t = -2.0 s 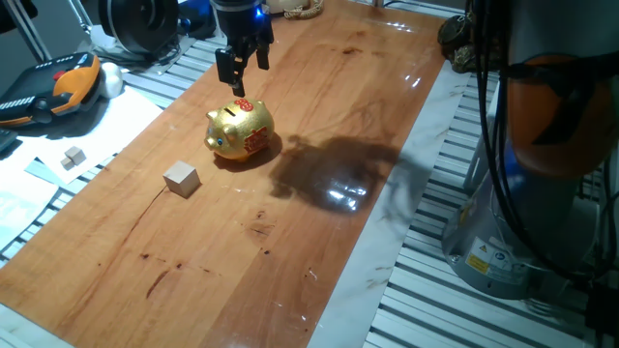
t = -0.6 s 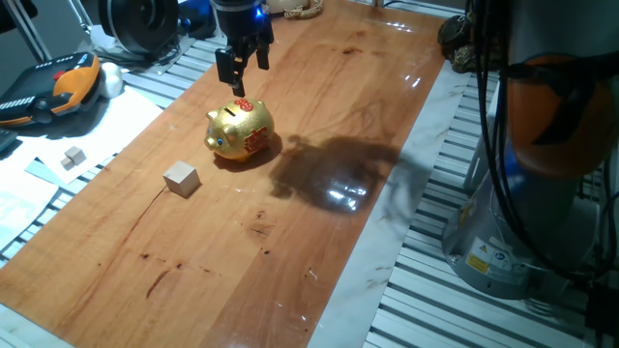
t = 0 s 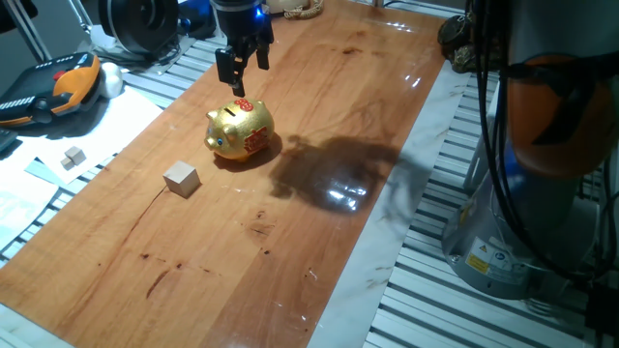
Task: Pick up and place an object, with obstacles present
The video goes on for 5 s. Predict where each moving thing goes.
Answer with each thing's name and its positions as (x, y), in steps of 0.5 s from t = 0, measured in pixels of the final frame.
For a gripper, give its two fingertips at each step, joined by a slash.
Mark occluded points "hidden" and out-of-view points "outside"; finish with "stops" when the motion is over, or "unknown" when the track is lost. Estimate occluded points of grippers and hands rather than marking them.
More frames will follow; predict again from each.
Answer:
gripper: (240, 93)/(263, 68) (240, 93)/(263, 68) (244, 91)/(259, 74) (247, 91)/(253, 83) (239, 96)/(239, 96) (224, 119)/(224, 119) (221, 130)/(221, 130) (219, 136)/(219, 136) (217, 148)/(217, 148) stops

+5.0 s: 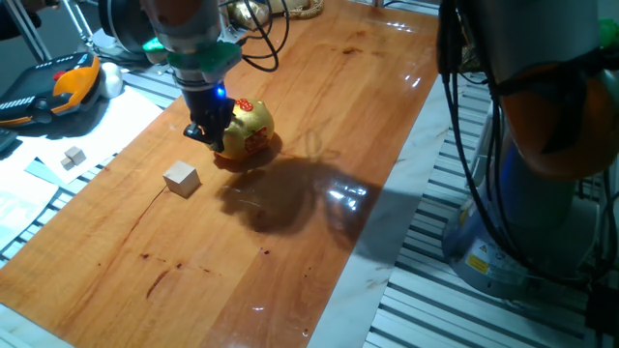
gripper: (217, 148)/(217, 148) (197, 154)/(197, 154) (183, 163)/(183, 163) (181, 162)/(181, 162) (181, 162)/(181, 162) (177, 161)/(177, 161) (177, 162)/(177, 162) (175, 164)/(178, 161) (169, 168)/(184, 156) (162, 174)/(189, 151) (160, 179)/(190, 154)

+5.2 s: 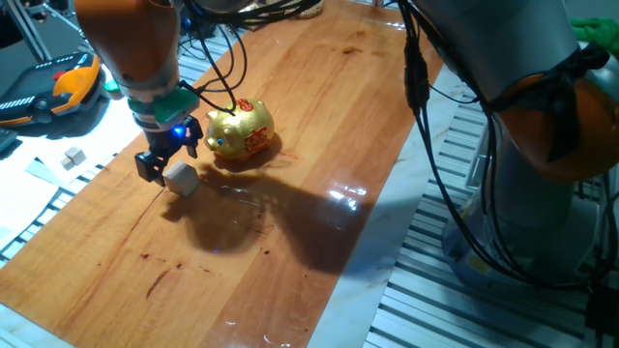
wooden cube: (182, 179) (182, 179) (183, 179) (184, 179) (183, 177) (182, 175) (183, 166) (188, 149) (199, 133) (210, 117) (212, 114)
gripper: (160, 180)/(190, 155) (162, 183)/(190, 157) (162, 186)/(190, 159) (167, 188)/(189, 167) (168, 188)/(188, 167) (172, 178)/(186, 163) (171, 169)/(186, 155) (176, 151)/(191, 137) (187, 129)/(202, 115) (201, 118)/(216, 104) (202, 117)/(218, 103)

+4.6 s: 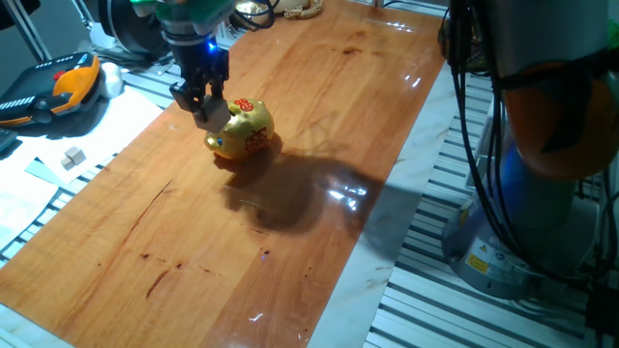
wooden cube: (212, 114) (212, 114) (211, 112) (211, 90) (223, 72) (244, 64) (254, 65) (263, 67) (264, 66) (267, 62) (273, 60)
gripper: (203, 117)/(217, 103) (202, 117)/(218, 103) (202, 117)/(219, 103) (199, 91)/(214, 76) (215, 75)/(228, 62) (236, 67)/(249, 54) (249, 68)/(262, 56) (255, 70)/(268, 58) (255, 69)/(270, 58) (258, 62)/(271, 50) (266, 63)/(277, 51)

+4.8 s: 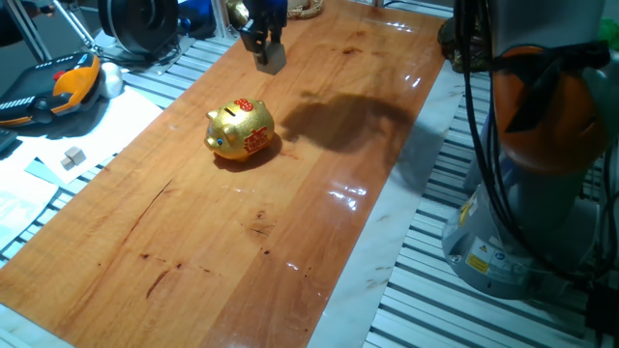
wooden cube: (270, 58) (278, 63) (287, 68) (293, 78) (297, 88) (297, 95) (298, 102) stops
gripper: (263, 61)/(275, 49) (272, 65)/(282, 54) (282, 71)/(291, 60) (289, 84)/(298, 73) (292, 93)/(301, 82) (292, 100)/(301, 89) (292, 106)/(301, 95) (292, 108)/(301, 97) (291, 109)/(301, 98) (288, 108)/(301, 93) (283, 95)/(295, 82)

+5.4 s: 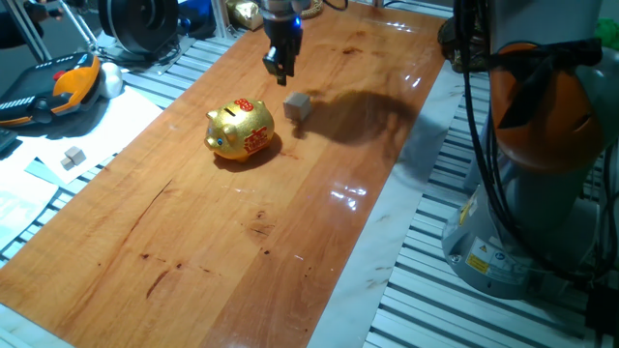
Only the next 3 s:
gripper: (281, 81)/(288, 74) (279, 60)/(279, 60) (273, 45)/(273, 45) stops

